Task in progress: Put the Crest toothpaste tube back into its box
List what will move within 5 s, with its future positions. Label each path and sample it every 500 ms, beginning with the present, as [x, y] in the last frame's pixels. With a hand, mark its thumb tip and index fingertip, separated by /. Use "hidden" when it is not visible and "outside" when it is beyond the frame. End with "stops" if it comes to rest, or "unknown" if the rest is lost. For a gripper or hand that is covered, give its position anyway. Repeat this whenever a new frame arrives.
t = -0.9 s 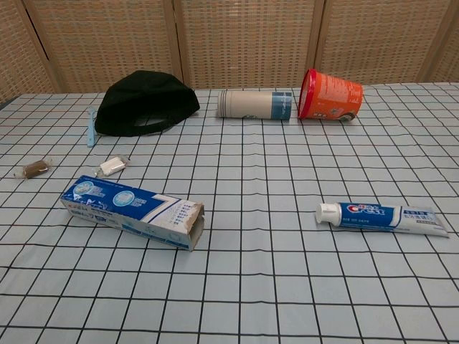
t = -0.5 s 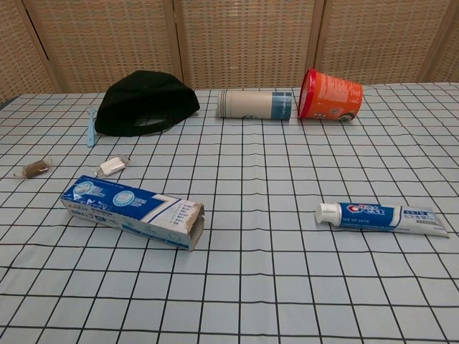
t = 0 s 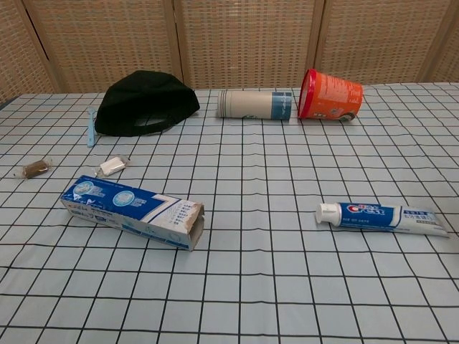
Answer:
Crest toothpaste tube: [382, 218] [382, 218] [382, 218] [383, 217] [386, 203] [403, 177] [408, 170] [411, 164] [416, 150] [426, 61] [394, 14]
blue and white toothpaste box: [133, 212] [133, 212] [133, 212] [133, 212] [133, 212] [133, 212] [133, 212] [129, 215] [141, 193] [166, 137] [207, 122]
left robot hand: outside outside outside outside outside [0, 154]/[52, 98] [71, 205]/[126, 156] [116, 229]/[152, 190] [139, 214]/[156, 172] [168, 161]/[171, 105] [209, 145]/[210, 90]
right robot hand: outside [419, 223]/[393, 182] [399, 231]/[378, 196] [392, 230]/[377, 203] [390, 216]/[380, 190] [410, 190]/[399, 163] [418, 183]/[406, 155] [422, 178]/[410, 150] [430, 164]/[417, 135] [455, 73]/[435, 42] [432, 21]/[420, 0]

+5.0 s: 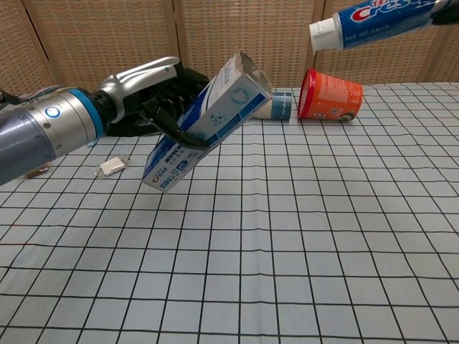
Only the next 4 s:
Crest toothpaste tube: [394, 14] [366, 17] [365, 32] [364, 40] hidden hidden hidden hidden hidden
blue and white toothpaste box: [207, 122] [230, 102] [251, 111] [270, 112] [275, 96] [235, 100] [171, 154] [154, 193] [156, 204]
left robot hand: [209, 145]/[210, 90] [232, 128]/[231, 68] [252, 138]/[251, 77] [274, 138]/[268, 79] [282, 115]/[266, 62] [241, 116]/[228, 64] [176, 172]/[180, 125] [162, 204]/[181, 142] [122, 180]/[147, 94]
right robot hand: [432, 21]/[420, 0] [404, 23]/[384, 0] [389, 41]/[364, 16] [372, 41]/[355, 15] [361, 25]/[359, 0] outside outside outside outside

